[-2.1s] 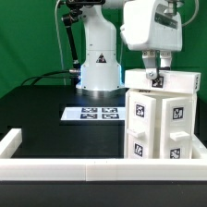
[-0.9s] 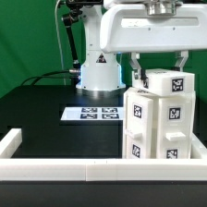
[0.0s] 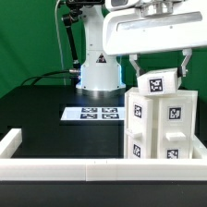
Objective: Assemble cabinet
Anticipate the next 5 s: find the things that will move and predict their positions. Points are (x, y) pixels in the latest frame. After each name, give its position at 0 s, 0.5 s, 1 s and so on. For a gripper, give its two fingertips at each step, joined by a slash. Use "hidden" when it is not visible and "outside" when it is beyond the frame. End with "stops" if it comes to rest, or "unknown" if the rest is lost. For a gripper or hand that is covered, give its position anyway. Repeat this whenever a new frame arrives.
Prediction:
white cabinet top block: (159, 82) (161, 80) (164, 79) (164, 80) stops
white cabinet body: (160, 127) (160, 127) (160, 127) (163, 127) stops
white cabinet door with handle: (139, 129) (140, 128) (139, 127) (134, 125) stops
white cabinet door with handle: (174, 133) (174, 131) (172, 131) (164, 132) (162, 131) stops
gripper: (146, 79)/(178, 76) (151, 78)/(177, 75) (158, 77)/(175, 76) (165, 77)/(168, 77) (171, 76)/(165, 78) (173, 70)/(166, 70) (174, 64)/(168, 63) (164, 67)/(185, 60) (156, 69)/(194, 59) (150, 69)/(196, 58) (151, 67)/(194, 61)

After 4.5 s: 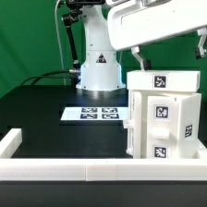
white cabinet top block: (163, 81) (163, 81) (163, 81) (164, 81) (168, 81) (166, 82) (166, 82) (164, 82) (164, 82) (172, 80) (180, 80)
white cabinet body: (164, 127) (164, 127) (164, 127) (165, 127) (167, 126) (166, 126) (166, 126) (167, 126) (167, 125) (171, 125) (176, 125)
white cabinet door with handle: (134, 124) (134, 124) (134, 124) (134, 123) (135, 121) (134, 121) (133, 121) (135, 119) (136, 119) (140, 117) (145, 115)
white cabinet door with handle: (161, 131) (161, 131) (161, 131) (160, 131) (158, 130) (157, 130) (153, 130) (150, 133) (149, 134) (152, 131) (156, 128)
gripper: (150, 69)/(196, 58) (151, 67)/(194, 61) (150, 68)/(185, 65) (151, 77)/(180, 74) (155, 80)/(177, 77) (153, 80)/(176, 77) (147, 80)/(177, 78) (149, 80)/(182, 77) (150, 81)/(179, 76) (162, 80)/(182, 76) (175, 79)/(184, 76)

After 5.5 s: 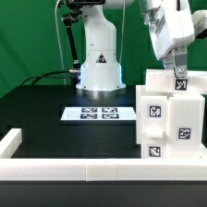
gripper: (174, 79)/(181, 76) (174, 66)/(186, 57) (173, 62)/(188, 51) (164, 64)/(201, 52) (162, 63)/outside (162, 60)/(205, 55) (171, 56)/(199, 58) (178, 57)/(189, 62) (189, 68)/(182, 68) (182, 81)/(176, 79) (179, 83)/(176, 81)

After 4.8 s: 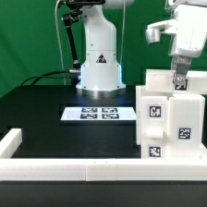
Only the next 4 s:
white cabinet top block: (181, 82) (180, 82) (179, 83) (179, 83) (180, 83) (177, 84) (173, 84) (172, 84) (171, 84)
white cabinet body: (175, 127) (174, 127) (173, 127) (173, 127) (173, 127) (171, 127) (169, 127) (168, 127) (167, 127)
white cabinet door with handle: (154, 131) (152, 130) (149, 130) (147, 129) (148, 129) (146, 129) (143, 129) (142, 129) (141, 129)
gripper: (180, 83)/(175, 81) (178, 83)/(176, 81) (171, 82)/(180, 82) (166, 81)/(186, 82) (164, 80)/(191, 83) (160, 81)/(192, 84) (158, 81)/(191, 84) (155, 81)/(195, 85) (157, 70)/(203, 74)

